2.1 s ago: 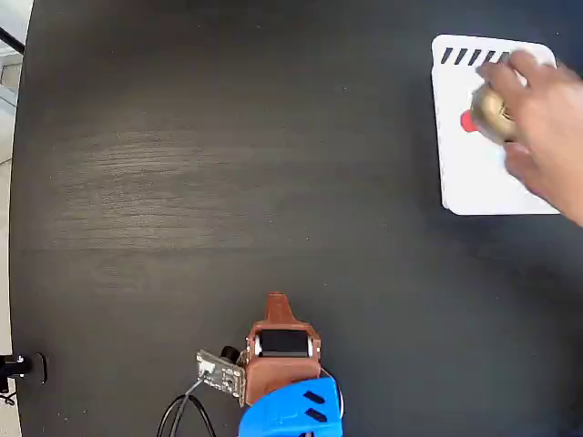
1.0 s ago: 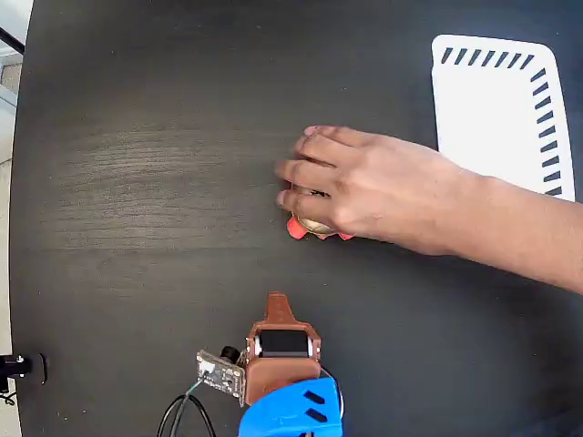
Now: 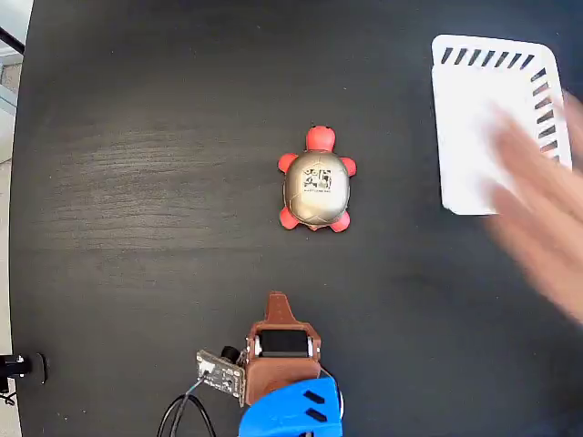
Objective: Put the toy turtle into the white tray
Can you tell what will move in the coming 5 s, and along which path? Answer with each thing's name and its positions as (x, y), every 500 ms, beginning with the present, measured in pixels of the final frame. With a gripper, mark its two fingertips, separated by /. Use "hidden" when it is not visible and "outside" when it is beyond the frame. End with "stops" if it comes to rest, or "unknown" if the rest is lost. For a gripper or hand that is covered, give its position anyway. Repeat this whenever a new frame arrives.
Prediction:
brown robot gripper: (276, 297)/(277, 292) (276, 297)/(277, 292) (276, 297)/(277, 292) (276, 297)/(277, 292) (276, 297)/(277, 292) (276, 297)/(277, 292) (276, 296)/(277, 291) (272, 271)/(276, 266) (276, 240)/(292, 233) (286, 211)/(317, 201) (296, 182)/(342, 169)

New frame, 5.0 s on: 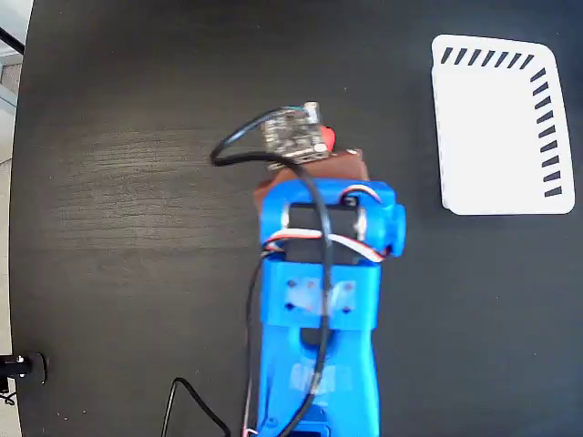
toy turtle with gold shell: (317, 180) (317, 180) (317, 180) (317, 180) (317, 180) (317, 181) (316, 182) (334, 168) (373, 139) (442, 106) (482, 105)
brown robot gripper: (296, 182)/(342, 169) (279, 187)/(332, 172) (261, 192)/(322, 175) (268, 193)/(337, 179) (274, 194)/(351, 184) (279, 194)/(350, 186) (283, 193)/(346, 188) (304, 182)/(364, 173) (345, 158)/(406, 141) (416, 131)/(475, 106) (458, 130)/(514, 102)

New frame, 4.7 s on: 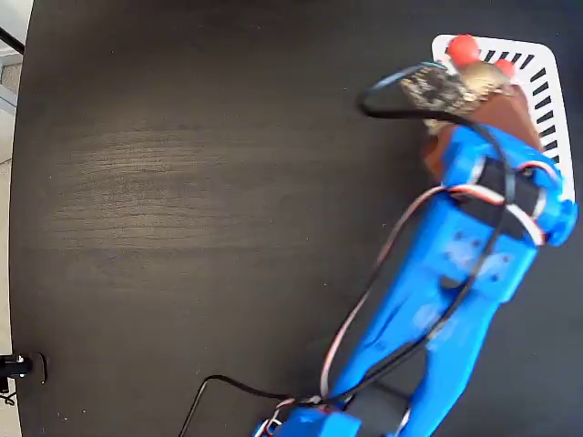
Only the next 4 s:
toy turtle with gold shell: (474, 95) (487, 110) (498, 123) (499, 122) (498, 125) hidden (499, 125) stops
brown robot gripper: (447, 121)/(507, 95) (463, 134)/(518, 106) (476, 146)/(530, 114) (476, 146)/(545, 102) (478, 147)/(546, 108) (462, 99)/(493, 75) (346, 88)/(355, 77) (278, 166)/(279, 159) (273, 235)/(273, 229)

